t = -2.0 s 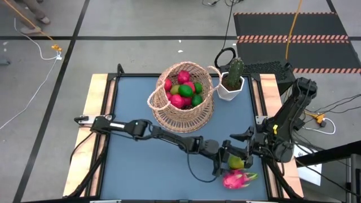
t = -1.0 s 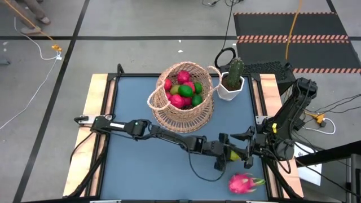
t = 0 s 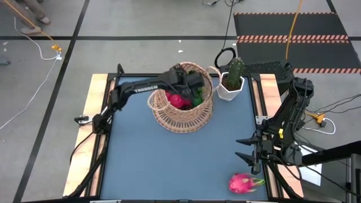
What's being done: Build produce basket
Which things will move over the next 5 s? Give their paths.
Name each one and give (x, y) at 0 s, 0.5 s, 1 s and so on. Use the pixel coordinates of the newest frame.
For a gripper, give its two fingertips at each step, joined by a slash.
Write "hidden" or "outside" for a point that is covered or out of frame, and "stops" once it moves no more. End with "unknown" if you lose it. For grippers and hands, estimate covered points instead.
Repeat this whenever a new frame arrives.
pink dragon fruit: (244, 183) (244, 183) (244, 183) (244, 184) (248, 186) (250, 187) (250, 188) stops
robot's left gripper: (183, 73)/(189, 85) (186, 75)/(193, 89) (201, 92)/(207, 109) (228, 162)/(226, 182) (237, 181)/(231, 197) (237, 176)/(232, 192) (239, 172)/(234, 189) (230, 169)/(227, 179) (202, 158)/(202, 159) (195, 137)/(197, 149) (193, 128)/(198, 144)
robot's right gripper: (237, 152)/(238, 141) (239, 154)/(239, 143) (239, 154)/(239, 143) (239, 154)/(239, 143) (237, 154)/(238, 144) (237, 154)/(237, 144) (239, 163)/(236, 152) (228, 176)/(222, 164) (233, 184)/(228, 173) (248, 193)/(244, 182) (249, 197)/(243, 183)

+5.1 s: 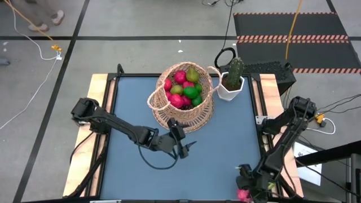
pink dragon fruit: (252, 191) (231, 167) (204, 95) (190, 91) (176, 87) (173, 86) stops
robot's left gripper: (191, 126)/(197, 141) (176, 117)/(184, 132) (170, 109)/(180, 123) (157, 100)/(166, 113) (141, 103)/(144, 110) (139, 105)/(139, 105) (137, 105)/(137, 105) (140, 109)/(140, 109) (143, 113)/(143, 114) (143, 110)/(143, 110) (143, 110)/(143, 111)
robot's right gripper: (248, 195)/(244, 183) (229, 173)/(226, 166) (204, 102)/(208, 93) (191, 87)/(200, 72) (208, 115)/(209, 105) (222, 119)/(222, 119) (222, 115)/(222, 115) (229, 122)/(229, 122) (228, 127)/(228, 127) stops

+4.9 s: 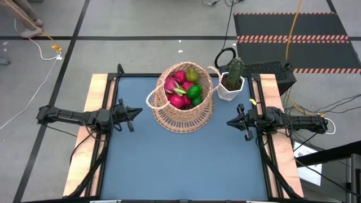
robot's right gripper: (227, 125)/(227, 124) (227, 120)/(227, 119) (227, 119)/(227, 118) stops

